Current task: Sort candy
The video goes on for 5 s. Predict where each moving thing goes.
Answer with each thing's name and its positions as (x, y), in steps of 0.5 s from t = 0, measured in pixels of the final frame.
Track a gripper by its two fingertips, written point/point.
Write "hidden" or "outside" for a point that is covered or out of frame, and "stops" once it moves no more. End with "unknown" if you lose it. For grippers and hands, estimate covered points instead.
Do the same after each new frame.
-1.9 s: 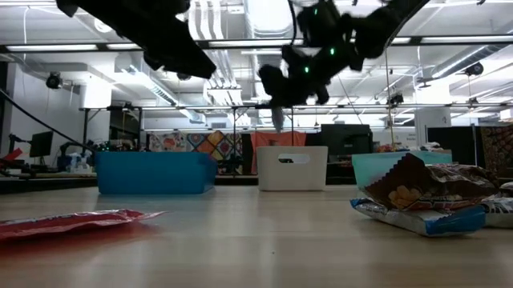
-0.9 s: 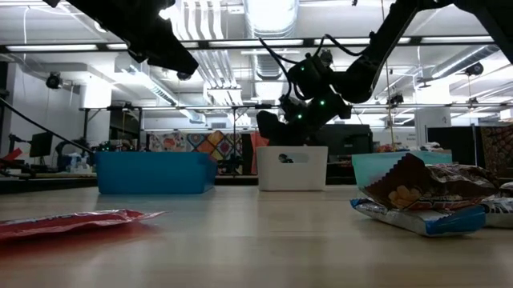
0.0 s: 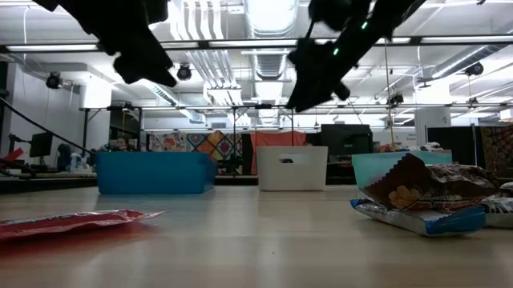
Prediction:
brown almond candy packet: (429, 185) (429, 185) (429, 185) (429, 185) (402, 157) (374, 129) (338, 99) (291, 76) (286, 72) (266, 75) (222, 90)
silver and blue candy bar: (417, 218) (417, 218) (417, 218) (417, 218) (411, 216) (405, 215) (401, 214) stops
robot's left gripper: (174, 82)/(170, 68) (124, 96)/(118, 71) (132, 107)/(126, 79) (139, 95)/(131, 68) (146, 93)/(137, 69) (171, 72)/(159, 46) (213, 45)/(193, 24) (252, 46)/(240, 39) (262, 55)/(254, 53) (259, 42)/(258, 42) (210, 66)/(209, 66)
robot's right gripper: (288, 108)/(295, 110) (336, 78)/(339, 90) (478, 70)/(446, 88) (478, 130)/(432, 140) (491, 180)/(435, 185) (457, 174)/(448, 175) (347, 117)/(345, 118) (306, 94)/(305, 98) (303, 91)/(301, 95) (292, 76)/(289, 92) (303, 44)/(302, 66)

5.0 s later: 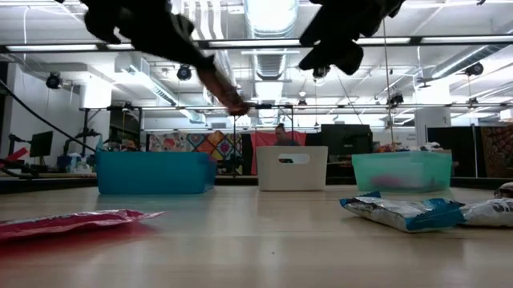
brown almond candy packet: (222, 90) (176, 130) (196, 155) hidden hidden hidden hidden hidden hidden hidden hidden
white and blue Hershey's bar: (487, 212) (487, 212) (487, 212) (487, 212) (487, 212) (486, 211) (484, 210) (483, 208) (410, 157) (338, 106) (289, 91)
robot's left gripper: (210, 66)/(209, 66) (175, 115)/(175, 115) (196, 144)/(196, 144) (198, 151)/(200, 152) (200, 117)/(203, 115) (213, 70)/(215, 65) (210, 67)/(211, 60) (209, 69)/(210, 62) (203, 72)/(204, 65) (196, 64)/(194, 54) (184, 76)/(182, 67)
robot's right gripper: (303, 44)/(302, 66) (301, 57)/(303, 73) (303, 65)/(304, 80) (306, 68)/(307, 83) (347, 71)/(344, 92) (497, 114)/(457, 133) outside outside (499, 134)/(491, 137) (358, 104)/(356, 106) (292, 86)/(292, 86)

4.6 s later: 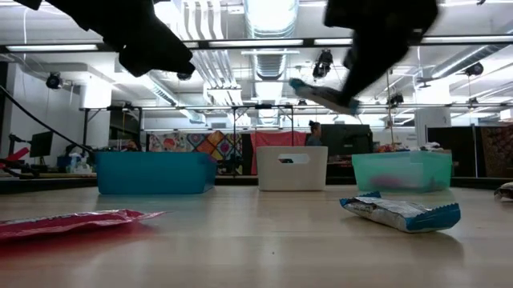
white and blue Hershey's bar: (324, 96) (281, 90) (289, 149) hidden hidden hidden hidden hidden hidden hidden hidden
red candy packet: (71, 223) (71, 223) (71, 223) (71, 223) (71, 223) (71, 223) (71, 223) (72, 220) (74, 215) (116, 102) (158, 13)
robot's left gripper: (192, 68)/(190, 59) (182, 79)/(180, 70) (182, 80)/(180, 72) (183, 81)/(181, 73) (174, 85)/(170, 74) (101, 112)/(95, 89) (56, 153)/(44, 139) (76, 206)/(67, 210) (72, 221)/(69, 224) (150, 68)/(149, 67) outside
robot's right gripper: (340, 102)/(339, 103) (291, 94)/(291, 94) (292, 142)/(293, 141) (290, 151)/(290, 148) (294, 141)/(296, 137) (312, 87)/(312, 92) (363, 44)/(353, 62) (426, 7)/(400, 38) (438, 0)/(409, 33) (440, 42)/(410, 59) (379, 30)/(353, 49)

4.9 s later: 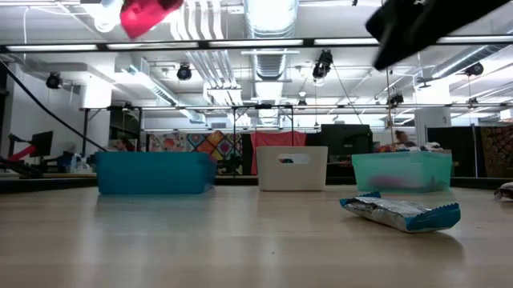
red candy packet: (149, 11) (192, 18) (235, 26) (254, 30) (256, 28) (299, 72) (362, 115) (396, 140) (397, 163) (396, 168) (396, 168)
robot's left gripper: outside (216, 12)/(215, 11) (239, 19)/(239, 18) (262, 11)/(262, 10) (263, 9)/(263, 3) (246, 31)/(244, 15) (215, 55)/(212, 43) (212, 61)/(211, 51) (212, 62)/(210, 52) (212, 65)/(211, 56) (213, 70)/(212, 61)
robot's right gripper: (408, 48)/(378, 66) outside outside outside outside (295, 46)/(295, 46) (363, 96)/(363, 96) (397, 125)/(398, 124) (389, 138)/(396, 134) (377, 135)/(386, 131) (409, 127)/(407, 133)

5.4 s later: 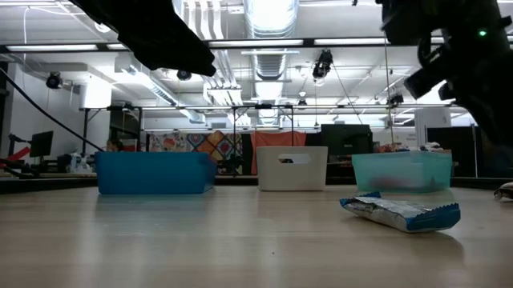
brown and orange candy packet: (507, 191) (507, 191) (506, 191) (478, 181) (396, 135) (341, 80) (339, 78) (339, 78) (292, 67) (230, 73) (196, 113)
robot's left gripper: (212, 70)/(211, 61) (198, 47)/(195, 35) (188, 36)/(184, 24) (199, 46)/(192, 33) (244, 33)/(238, 19) (290, 13)/outside (316, 35)/(319, 20) (328, 37)/(330, 32) (318, 19)/(318, 19) (233, 37)/(233, 37) (201, 95)/(201, 95)
robot's right gripper: outside/(505, 143) outside outside outside (380, 127)/(379, 127) (336, 76)/(336, 76) (334, 74)/(334, 75) (333, 74)/(333, 74) (345, 55)/(333, 70) (341, 34)/(331, 52) (333, 54)/(326, 66)

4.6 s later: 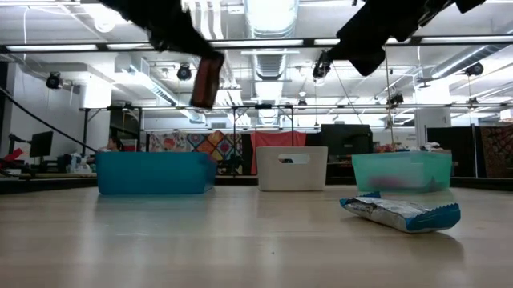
brown and orange candy packet: (207, 81) (192, 125) (196, 147) (198, 154) hidden hidden hidden hidden hidden hidden hidden
robot's left gripper: (218, 54)/(218, 54) (199, 104)/(199, 104) (198, 128)/(198, 128) (202, 138)/(203, 137) (198, 134)/(200, 133) (210, 73)/(210, 69) (213, 43)/(211, 37) (271, 58)/(271, 55) (233, 26)/(232, 22) (191, 1)/outside (189, 15)/(188, 14)
robot's right gripper: (337, 41)/(329, 56) (332, 54)/(326, 66) (332, 55)/(326, 67) (335, 53)/(329, 66) (341, 49)/(335, 64) (369, 71)/(369, 87) (508, 121)/(506, 134) outside (486, 126)/(481, 137) (354, 181)/(384, 183) (373, 214)/(395, 214)

